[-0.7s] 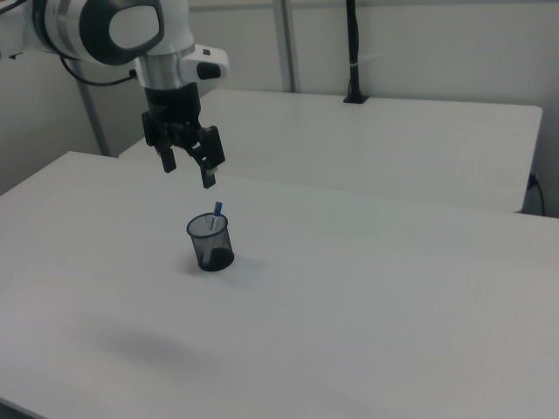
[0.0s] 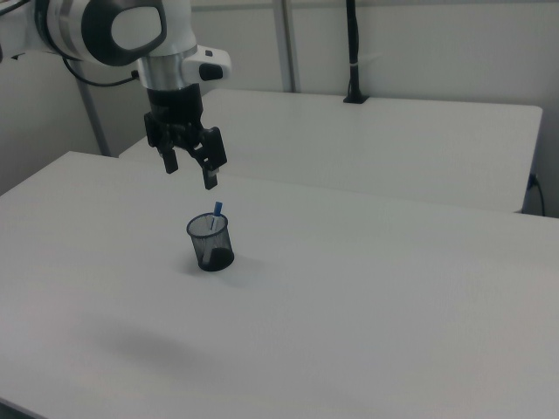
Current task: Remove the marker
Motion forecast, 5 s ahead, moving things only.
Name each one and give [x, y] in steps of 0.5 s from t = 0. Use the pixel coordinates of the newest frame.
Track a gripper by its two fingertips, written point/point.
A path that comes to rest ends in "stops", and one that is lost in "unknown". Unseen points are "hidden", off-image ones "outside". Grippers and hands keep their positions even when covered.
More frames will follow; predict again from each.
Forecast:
blue and white marker: [212, 233] [212, 233] [212, 233] [212, 233] [212, 233] [212, 233] [212, 233] [213, 233] [211, 230] [205, 219] [199, 208]
gripper: [212, 186]/[176, 172] [212, 187]/[176, 173] [212, 188]/[175, 175] [245, 190]/[209, 179] [248, 209]/[216, 201] [231, 213]/[205, 208] [229, 208]/[207, 205] [233, 210]/[215, 208] [230, 212]/[221, 211] [230, 204]/[223, 203] [232, 179]/[225, 178]

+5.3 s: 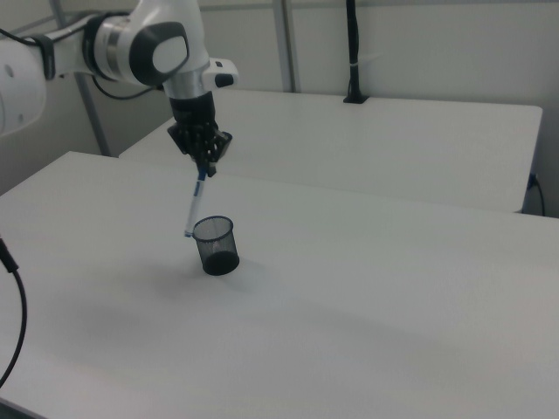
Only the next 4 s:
blue and white marker: [196, 202] [157, 248] [126, 287] [125, 296] [124, 302] [124, 302] [125, 302] [128, 303] [130, 303]
gripper: [214, 175]/[206, 173] [176, 209]/[167, 207] [145, 276]/[137, 274] [143, 278]/[136, 277] [138, 276]/[129, 274] [154, 254]/[126, 248] [187, 188]/[156, 182] [225, 170]/[193, 160] [229, 173]/[198, 161]

